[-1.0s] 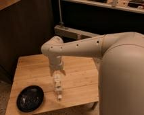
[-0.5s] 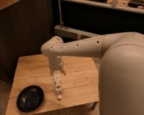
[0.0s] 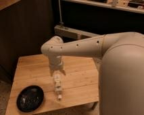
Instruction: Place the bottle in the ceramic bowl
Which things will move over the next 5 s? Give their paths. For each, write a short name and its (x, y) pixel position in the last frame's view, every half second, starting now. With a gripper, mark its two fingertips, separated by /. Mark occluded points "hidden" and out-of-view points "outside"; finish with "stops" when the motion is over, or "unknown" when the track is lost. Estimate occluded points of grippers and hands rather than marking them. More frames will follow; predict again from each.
clear plastic bottle with white cap: (58, 85) (58, 85) (58, 85) (58, 85) (58, 85) (57, 85) (56, 85) (55, 85) (52, 82) (42, 84) (28, 89)
robot's right gripper: (52, 74)/(66, 72) (52, 74)/(66, 72) (52, 74)/(66, 72) (52, 76)/(65, 74) (50, 81)/(63, 78) (49, 84)/(61, 80) (49, 85)/(60, 82) (53, 85)/(55, 84) (52, 82)/(53, 82) (41, 79)/(42, 79) (26, 86)/(30, 84)

